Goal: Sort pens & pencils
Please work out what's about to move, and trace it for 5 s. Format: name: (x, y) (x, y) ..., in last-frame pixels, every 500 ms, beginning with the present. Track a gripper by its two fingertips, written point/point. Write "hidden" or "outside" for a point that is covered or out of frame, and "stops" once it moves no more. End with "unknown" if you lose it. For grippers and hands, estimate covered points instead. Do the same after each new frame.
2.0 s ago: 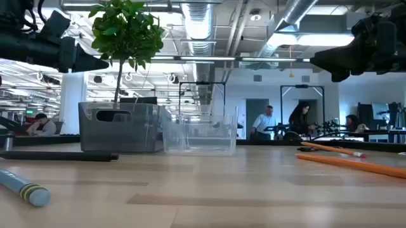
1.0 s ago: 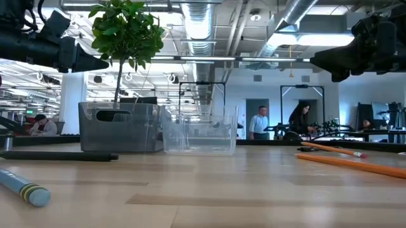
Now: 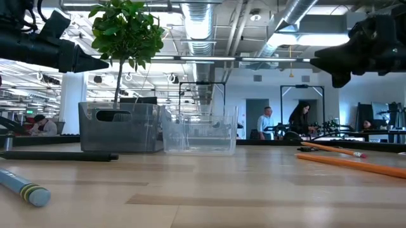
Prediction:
robot's right gripper: (314, 56)/(309, 63) (311, 58)/(308, 67) (319, 24)/(312, 45) (298, 44)/(302, 64) (301, 67)/(318, 83) (322, 94)/(339, 100) (324, 124)/(340, 121) (316, 126)/(337, 126) (319, 138)/(339, 136) (314, 143)/(333, 138) (314, 154)/(337, 153)

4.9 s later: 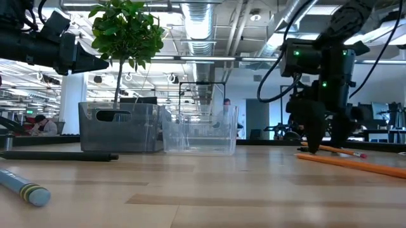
orange pencil with pink eraser: (334, 149) (334, 149) (334, 149) (334, 149) (334, 149) (334, 149) (306, 127) (278, 104) (242, 87) (212, 96) (205, 99)
robot's right gripper: (313, 153)/(335, 153) (312, 154)/(334, 152) (314, 154)/(334, 153) (318, 155)/(336, 154) (319, 155)/(337, 154) (323, 155)/(334, 154) (326, 154)/(328, 154) (290, 122)/(292, 122) (223, 72)/(225, 74) (198, 99)/(200, 101) (198, 99)/(200, 101)

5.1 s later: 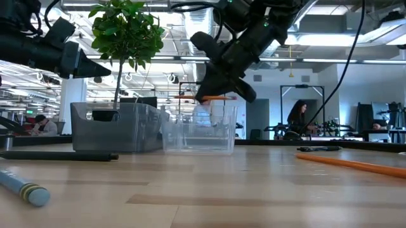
orange pencil with pink eraser: (206, 98) (207, 98) (215, 103) (211, 103) (211, 117) (212, 133) (216, 147) stops
robot's right gripper: (198, 99)/(200, 101) (201, 100)/(204, 101) (208, 105)/(210, 107) (204, 101)/(207, 103) (198, 117)/(201, 119) (197, 124)/(202, 127) (205, 90)/(209, 93) (227, 54)/(230, 58) (249, 58)/(264, 74) (302, 67)/(329, 83) (376, 109)/outside

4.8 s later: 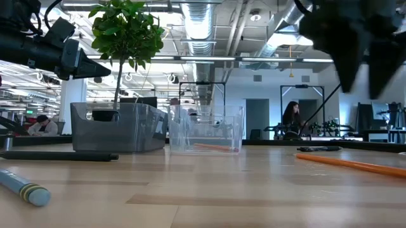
black and clear pen: (403, 153) (403, 153) (403, 153) (403, 153) (403, 153) (403, 153) (403, 153) (402, 154) (394, 151) (375, 140) (349, 143)
robot's right gripper: (349, 93)/(377, 98) (396, 109)/outside (333, 114)/(367, 126) (401, 119)/outside outside outside outside outside outside outside (337, 114)/(338, 114)

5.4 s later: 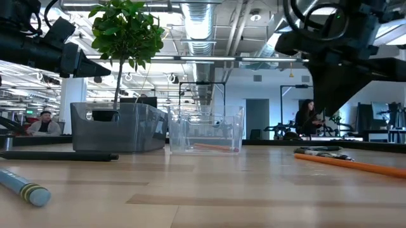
black and clear pen: (324, 155) (324, 155) (334, 156) (331, 155) (331, 155) (331, 155) (331, 155) (331, 155) (331, 155) (309, 118) (231, 86)
robot's right gripper: (316, 112)/(326, 115) (301, 141)/(314, 141) (295, 158)/(305, 158) (300, 157)/(303, 157) (299, 158)/(304, 158) (300, 158)/(304, 158) (300, 158)/(304, 158) (298, 158)/(303, 158) (298, 158)/(303, 157) (278, 124)/(282, 123) (195, 53)/(199, 55)

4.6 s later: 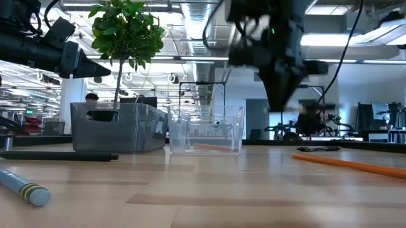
black and clear pen: (303, 108) (213, 81) (147, 75) (129, 101) (129, 117) hidden hidden hidden hidden hidden hidden
robot's left gripper: (108, 74)/(110, 74) (108, 74)/(110, 74) (106, 73)/(106, 72) (105, 73)/(105, 72) (105, 73)/(105, 72) (105, 73)/(105, 71) (91, 44)/(85, 38) (102, 59)/(100, 54) (101, 63)/(93, 51) (96, 50)/(74, 35) (85, 86)/(60, 77)
robot's right gripper: (275, 111)/(278, 111) (177, 41)/(180, 44) (135, 67)/(138, 70) (121, 89)/(124, 91) (124, 98)/(129, 102) (136, 78)/(147, 87) (211, 55)/(220, 57) (277, 64)/(285, 62) (288, 76)/(297, 79) (283, 78)/(292, 80) (283, 79)/(292, 81)

